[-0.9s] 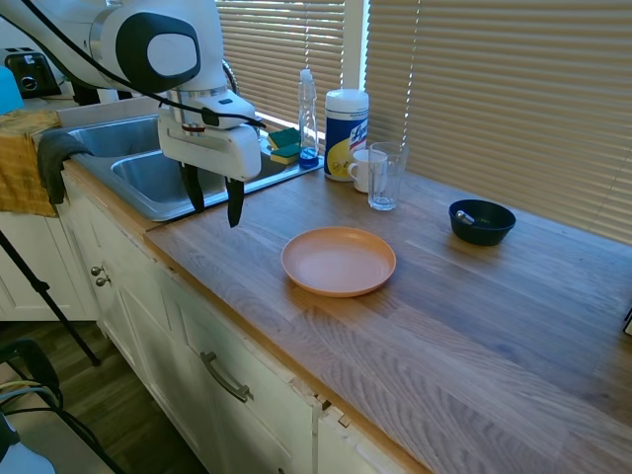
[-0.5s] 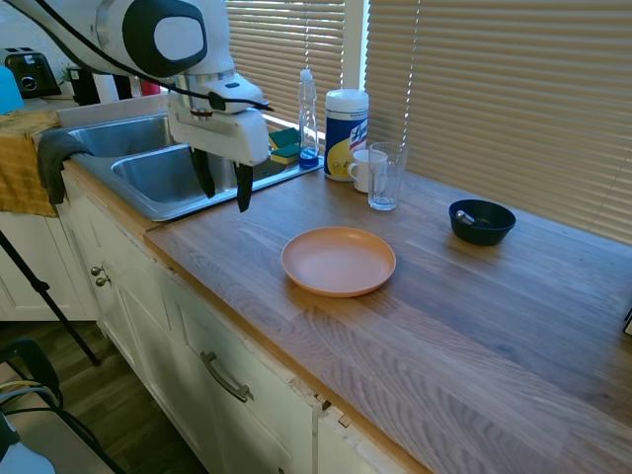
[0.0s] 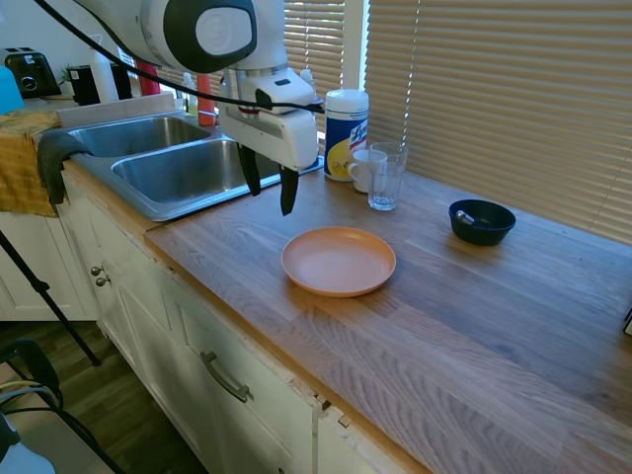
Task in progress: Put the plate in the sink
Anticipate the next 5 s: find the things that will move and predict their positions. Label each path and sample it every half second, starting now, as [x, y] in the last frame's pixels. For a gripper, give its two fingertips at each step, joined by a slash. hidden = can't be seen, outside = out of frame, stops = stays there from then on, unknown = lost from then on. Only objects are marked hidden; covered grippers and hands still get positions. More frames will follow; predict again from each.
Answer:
orange plate: [339, 262] [339, 262] [339, 262] [339, 262] [337, 259] [333, 254] [339, 243] [319, 203] [262, 160] [216, 146] [200, 159]
gripper: [286, 210]/[258, 193] [334, 239]/[308, 214] [367, 276]/[344, 241] [376, 297]/[354, 260] [378, 292]/[359, 260] [375, 283]/[366, 267] [367, 272]/[366, 269] [356, 235]/[356, 235] [301, 163]/[301, 163] [241, 134]/[241, 134] [226, 157]/[226, 157]

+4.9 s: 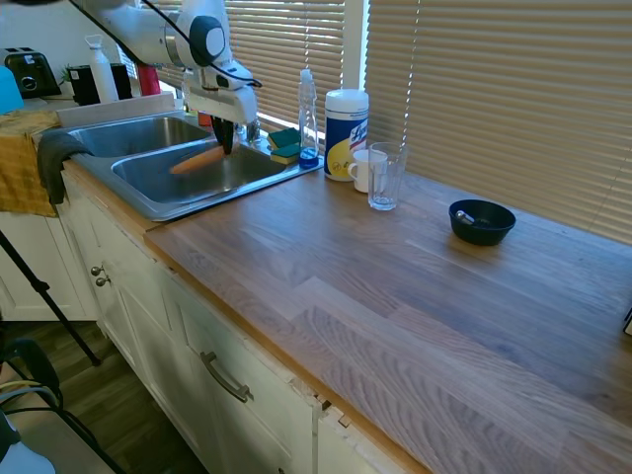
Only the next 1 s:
gripper: [229, 148]/[229, 148] [221, 177]/[221, 177] [218, 187]/[218, 187]

